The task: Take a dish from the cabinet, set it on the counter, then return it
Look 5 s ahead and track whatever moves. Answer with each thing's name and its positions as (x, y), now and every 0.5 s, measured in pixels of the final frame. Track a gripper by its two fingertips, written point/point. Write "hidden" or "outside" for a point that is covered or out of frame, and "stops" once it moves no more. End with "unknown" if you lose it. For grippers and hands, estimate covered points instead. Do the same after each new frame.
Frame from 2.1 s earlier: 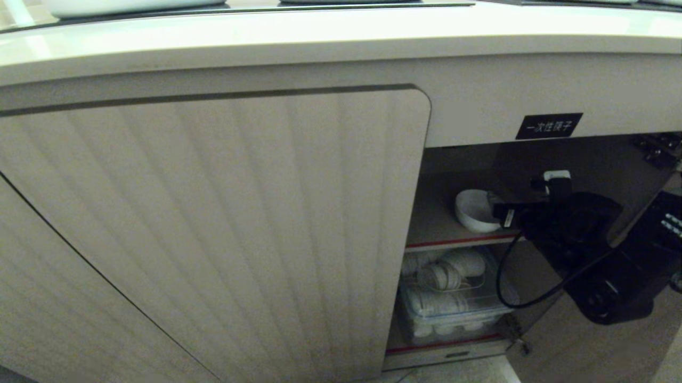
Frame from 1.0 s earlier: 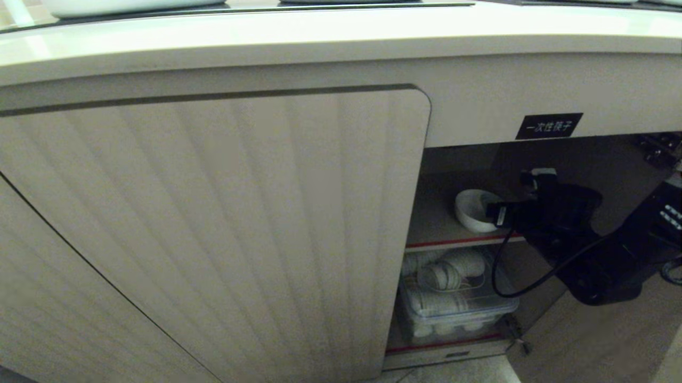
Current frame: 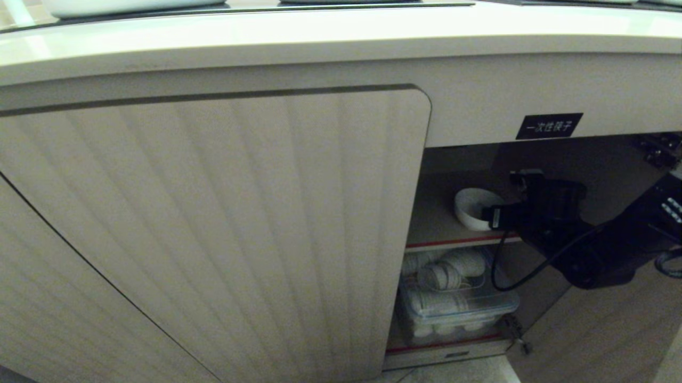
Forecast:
robot's right gripper: (472, 204)/(515, 203) (469, 206)/(511, 206) (467, 202)/(508, 203) (467, 195)/(508, 199) (467, 196)/(508, 200) (467, 194)/(507, 200) (466, 191)/(505, 200) (465, 196)/(504, 205) (460, 195)/(498, 204) stops

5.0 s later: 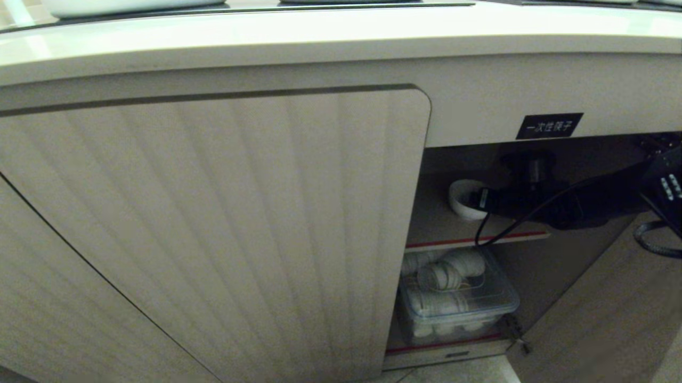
white bowl: (470, 199) (470, 199) (467, 196) (468, 195) (468, 196) (468, 195) (470, 197) (472, 202) (473, 209) (475, 215) (478, 228)
robot's right gripper: (459, 197)/(497, 205) (460, 197)/(496, 205) (475, 200)/(481, 201) (476, 201)/(480, 202) (477, 204)/(482, 205) (478, 200)/(481, 202) (481, 200)/(484, 201) (482, 209)/(485, 211) (482, 215)/(485, 217) (482, 221)/(486, 223) (485, 235)/(489, 237)

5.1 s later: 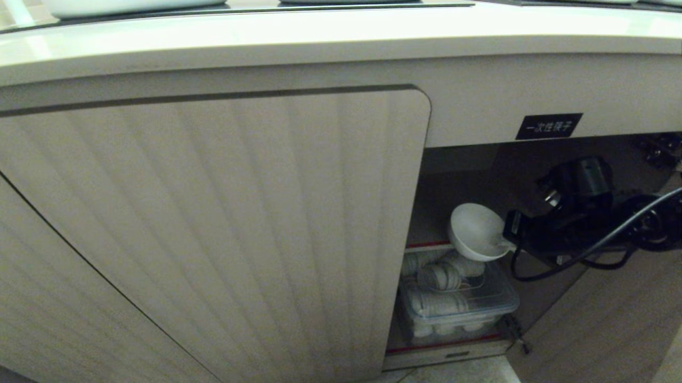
white bowl: (480, 232) (491, 252) (503, 273) (527, 322) (559, 361) (586, 381) hidden hidden hidden hidden hidden
robot's right gripper: (486, 239)/(490, 242) (489, 253)/(493, 255) (504, 276)/(508, 278) (528, 320)/(532, 321) (559, 356)/(564, 357) outside outside outside stops

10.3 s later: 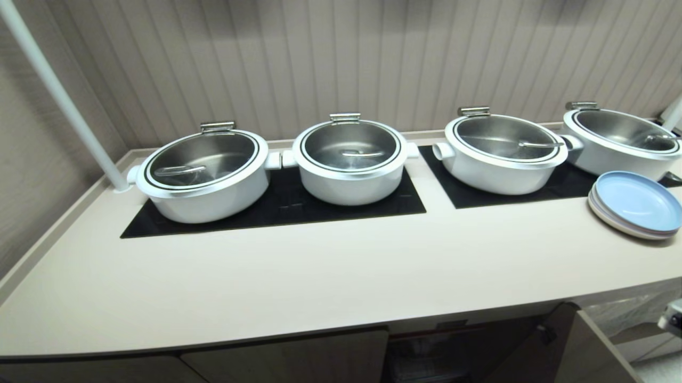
white bowl: hidden hidden (603, 382) (607, 372) (579, 344) (543, 312) (508, 281) (493, 277) (483, 278) (474, 277) (468, 272)
robot's right gripper: outside outside outside outside (593, 329)/(600, 331) (537, 278)/(543, 280) (514, 281)/(519, 282) (501, 280)/(506, 282) (491, 279)/(495, 281) (481, 280)/(485, 282) (476, 276)/(479, 278)

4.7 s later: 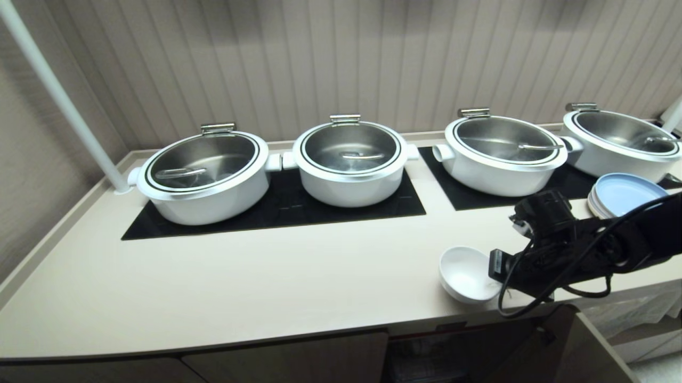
robot's right gripper: (479, 280)/(483, 282) (474, 273)/(477, 274) (472, 274)/(476, 275) (471, 275)/(477, 277) (459, 268)/(486, 280) (455, 263)/(493, 279) (464, 264)/(507, 282) (477, 264)/(523, 277) (499, 261)/(530, 264) (537, 238)/(539, 238) (570, 263)/(572, 263)

